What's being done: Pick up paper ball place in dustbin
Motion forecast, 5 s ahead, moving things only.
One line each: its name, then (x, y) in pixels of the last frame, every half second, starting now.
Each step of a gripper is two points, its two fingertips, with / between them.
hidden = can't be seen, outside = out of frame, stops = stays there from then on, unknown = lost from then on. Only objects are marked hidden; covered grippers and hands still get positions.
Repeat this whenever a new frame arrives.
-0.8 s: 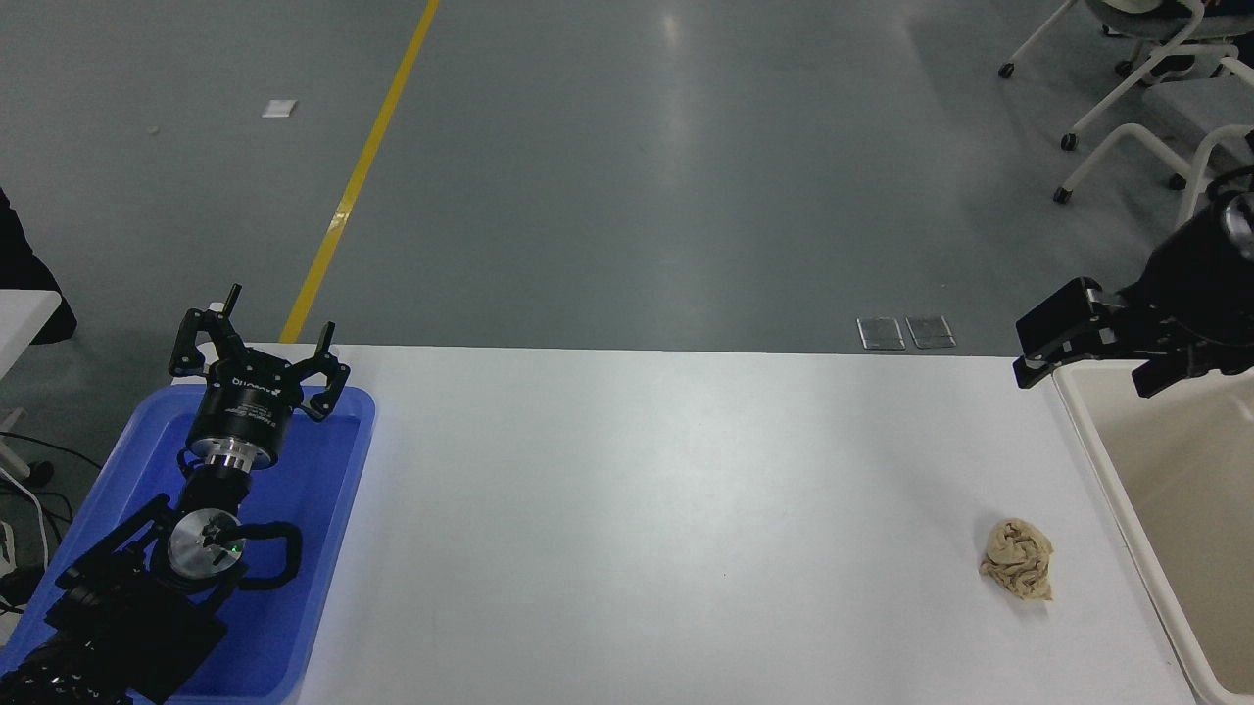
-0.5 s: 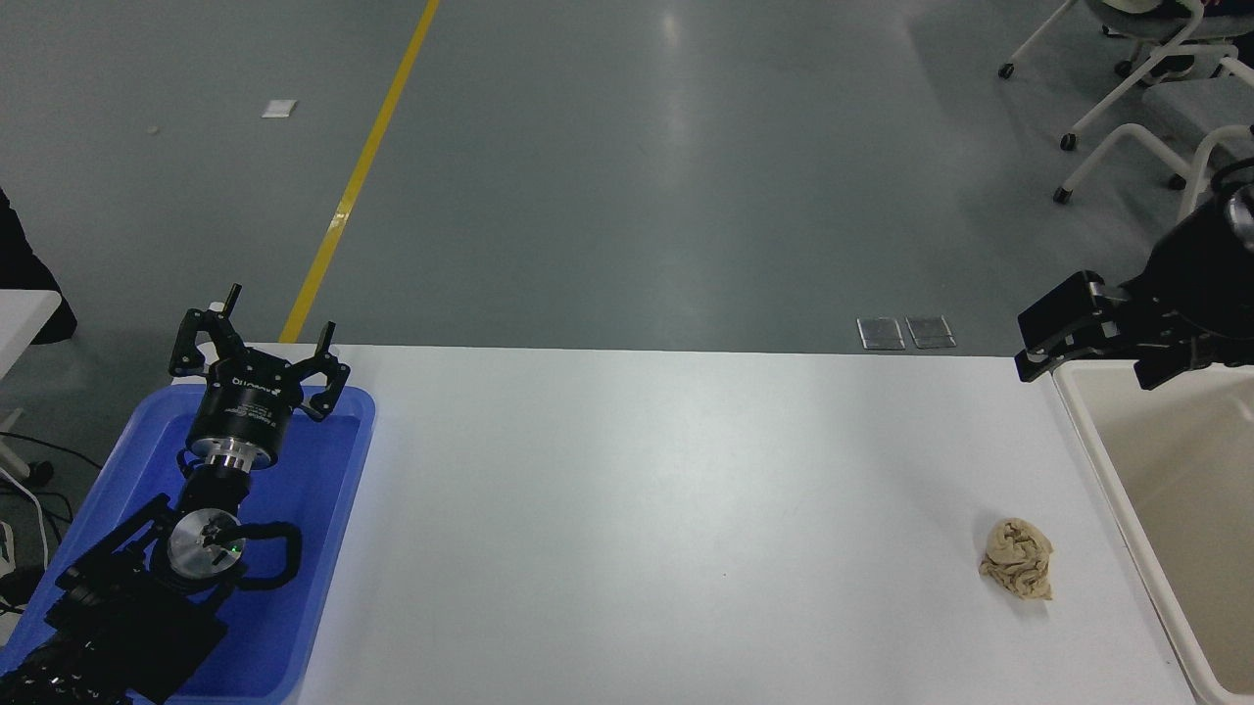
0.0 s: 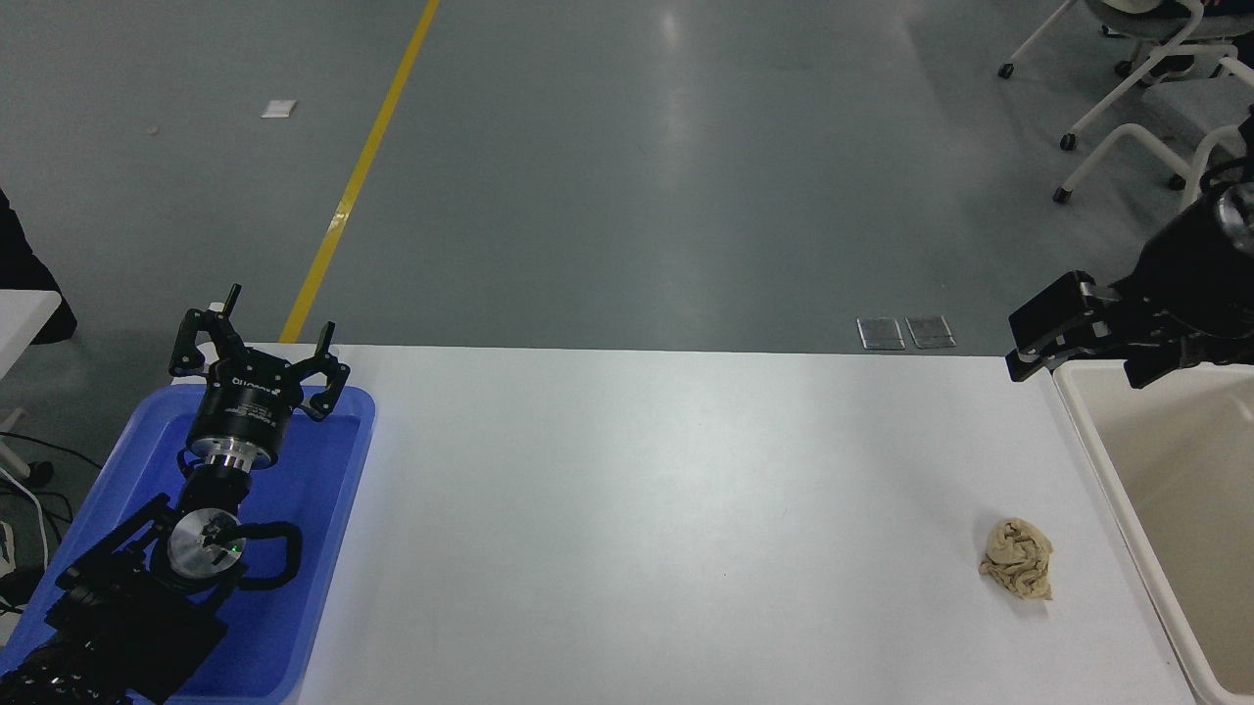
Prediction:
crumpled brown paper ball: (1017, 558) (1017, 558) (1017, 558) (1017, 558) (1017, 558) (1017, 558) (1017, 558) (1017, 558) (1017, 558) (1018, 564) (1037, 541)
robot's right gripper: (1022, 365)/(1132, 371) (1030, 364)/(1140, 371) (1040, 346)/(1150, 358) (1065, 292)/(1174, 311) (1060, 349)/(1165, 369) (1028, 419)/(1123, 433) (983, 467)/(1067, 481) (994, 501)/(1077, 516) (986, 528)/(1067, 546) (1023, 544)/(1025, 545) (1031, 529)/(1031, 529)

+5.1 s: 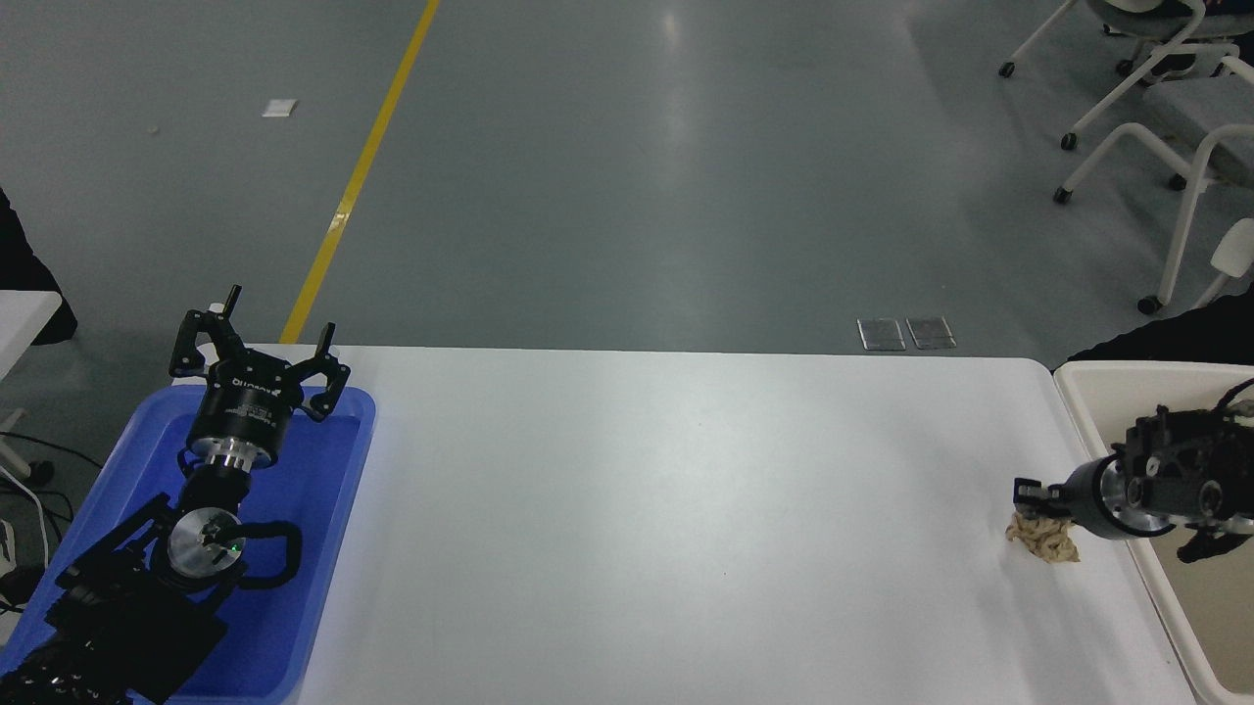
crumpled brown paper ball: (1042, 533) (1120, 423) (1207, 319) (1225, 300) (1248, 296) hidden hidden (1223, 517) (1183, 560) hidden hidden
robot's right gripper: (1046, 512)/(1046, 512) (1116, 400)/(1116, 400) (1215, 292)/(1215, 292) (1250, 268)/(1250, 268) outside outside outside (1248, 464)/outside (1237, 463)/outside (1171, 341)/(1206, 409) (1109, 191)/(1072, 262)

